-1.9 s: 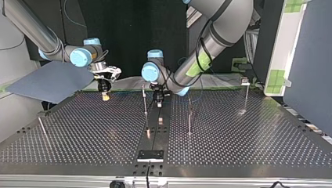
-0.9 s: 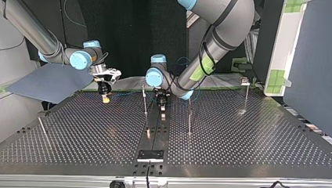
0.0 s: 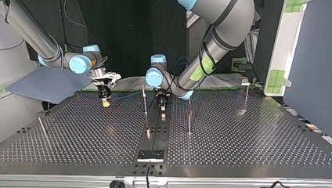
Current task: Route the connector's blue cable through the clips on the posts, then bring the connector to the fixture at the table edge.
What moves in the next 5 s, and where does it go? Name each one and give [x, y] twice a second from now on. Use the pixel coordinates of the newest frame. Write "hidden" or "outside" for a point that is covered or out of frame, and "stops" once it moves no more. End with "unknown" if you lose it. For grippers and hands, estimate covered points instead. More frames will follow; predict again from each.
robot's left gripper: [163, 109] [163, 109] [163, 105] [163, 101] [162, 92] [157, 92] [152, 86] [146, 82] stops

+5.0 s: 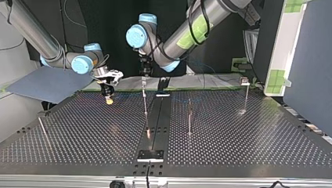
yellow connector: [109, 102] [110, 101] [110, 101] [110, 101] [111, 101] [110, 101] [107, 102] [103, 103] [96, 101] [77, 101] [52, 104]
thin blue cable: [195, 101] [195, 101] [195, 101] [195, 101] [195, 101] [195, 101] [194, 102] [193, 102] [190, 102] [181, 101] [171, 100]
robot's left gripper: [146, 81] [144, 78] [144, 75] [144, 73] [145, 67] [150, 58] [160, 49] [170, 39] [178, 31] stops
robot's right gripper: [111, 100] [111, 99] [111, 99] [112, 99] [112, 99] [112, 99] [112, 98] [105, 101] [98, 99] [80, 99] [55, 102]

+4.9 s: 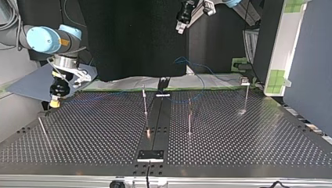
yellow connector: [54, 104] [44, 102] [39, 102] [37, 106] [36, 110] [38, 110] [40, 108] [40, 108] [39, 109] [40, 111] [40, 112]
thin blue cable: [172, 100] [168, 99] [165, 99] stops
robot's left gripper: [179, 31] [180, 32] [180, 33] [181, 34] [182, 35] stops
robot's right gripper: [58, 102] [50, 100] [39, 101] [40, 104] [38, 108] [40, 108] [43, 106] [43, 106] [42, 107] [43, 109] [43, 111]

